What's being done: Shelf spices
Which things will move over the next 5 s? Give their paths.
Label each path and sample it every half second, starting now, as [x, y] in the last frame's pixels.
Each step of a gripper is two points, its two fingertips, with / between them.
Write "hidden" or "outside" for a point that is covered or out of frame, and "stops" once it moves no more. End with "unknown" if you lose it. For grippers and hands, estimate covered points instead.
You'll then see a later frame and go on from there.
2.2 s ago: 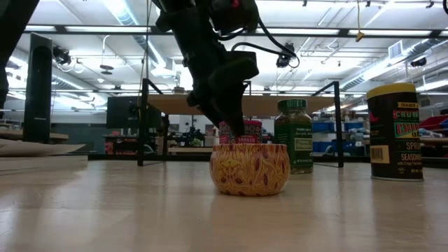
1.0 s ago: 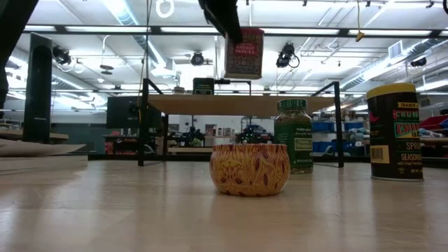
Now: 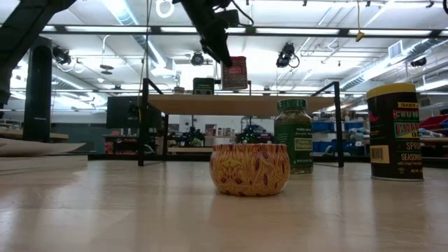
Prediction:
red smoked paprika tin: [234, 74] [238, 86] [237, 87] [234, 90] [232, 92] [232, 92] [232, 92] [232, 92] [234, 92] stops
robot's left gripper: [229, 68]/[230, 66] [232, 82]/[234, 81] [231, 82]/[233, 81] [231, 82]/[233, 80] [231, 82]/[234, 80] [234, 80]/[237, 78] [239, 62]/[243, 59] [221, 69]/[222, 67] [217, 83]/[217, 83] [222, 82]/[222, 82] [224, 76]/[224, 76]

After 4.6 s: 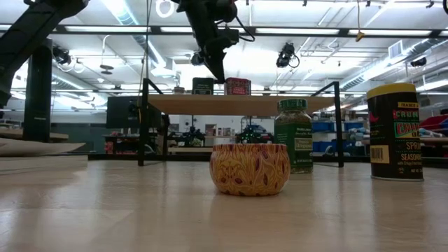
robot's left gripper: [223, 82]/[223, 82] [226, 72]/[226, 72] [233, 76]/[233, 76] [231, 85]/[231, 85] [228, 86]/[228, 86] [247, 68]/[247, 67] [273, 41]/[273, 32] [274, 65]/[277, 53] [283, 71]/[291, 62] [293, 63]/[306, 53] [264, 37]/[274, 33]

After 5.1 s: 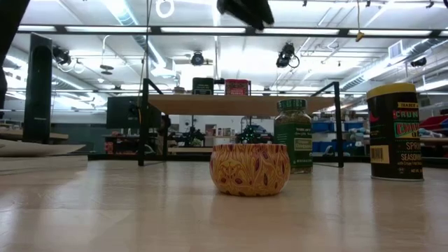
black seasoning can with yellow lid: [395, 132] [395, 132] [395, 132] [395, 132] [392, 127] [376, 103] [337, 86] [292, 70] [266, 68] [267, 79] [267, 79]
robot's left gripper: [261, 32]/[270, 26] outside [180, 33]/[184, 13] [178, 48]/[182, 28] [179, 47]/[182, 26] [179, 47]/[182, 26] [179, 47]/[182, 27] [179, 46]/[182, 25] [181, 40]/[182, 17] stops
robot's right gripper: outside outside/[371, 6] [402, 55]/[381, 74] [398, 98]/[378, 108] [405, 110]/[383, 119] [392, 97]/[376, 108] outside [264, 29]/[269, 37] [262, 63]/[268, 66] [263, 72]/[269, 75] [265, 73]/[272, 77]

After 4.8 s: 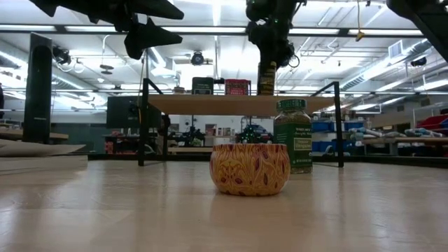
black seasoning can with yellow lid: [267, 79] [267, 80] [268, 81] [266, 83] [263, 85] stops
robot's right gripper: [262, 72]/[269, 75] [266, 73]/[272, 77] [265, 72]/[271, 77] [261, 70]/[268, 75] [258, 79]/[265, 83] [258, 78]/[265, 84] [257, 71]/[264, 76] [258, 69]/[266, 73] [263, 71]/[270, 74] [262, 59]/[268, 61] [259, 16]/[259, 29]

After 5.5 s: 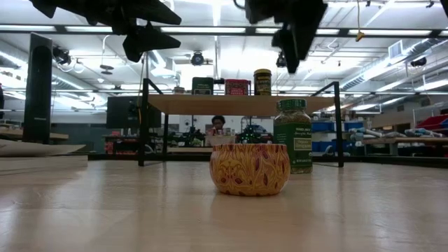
green oregano jar: [293, 137] [293, 137] [293, 137] [292, 129] [286, 107] [276, 79] [263, 57] [246, 46] [261, 45] [286, 34] [297, 58]
robot's right gripper: [301, 56]/[291, 70] [299, 91]/[290, 103] [294, 102]/[287, 113] [294, 104]/[289, 112] [281, 43]/[277, 56] [266, 21]/[270, 31] [271, 41]/[277, 49] [266, 29]/[269, 36] [261, 25]/[264, 30] [288, 7]/[291, 12] [299, 35]/[302, 41]

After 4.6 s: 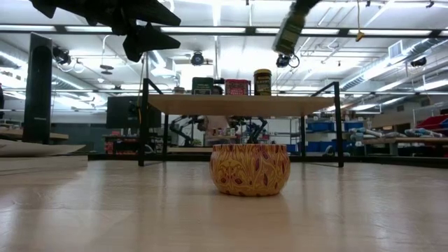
green oregano jar: [290, 31] [299, 65] [288, 72] [291, 77] [293, 79] [297, 83] [296, 85] [295, 86] stops
robot's right gripper: [295, 8]/[298, 14] [299, 42]/[302, 49] [289, 52]/[293, 58] [290, 57]/[295, 64] [291, 59]/[296, 65] [293, 68]/[298, 72] [292, 69]/[298, 73] [292, 73]/[297, 77] [289, 73]/[294, 78] [285, 68]/[290, 73] [279, 23]/[283, 30]

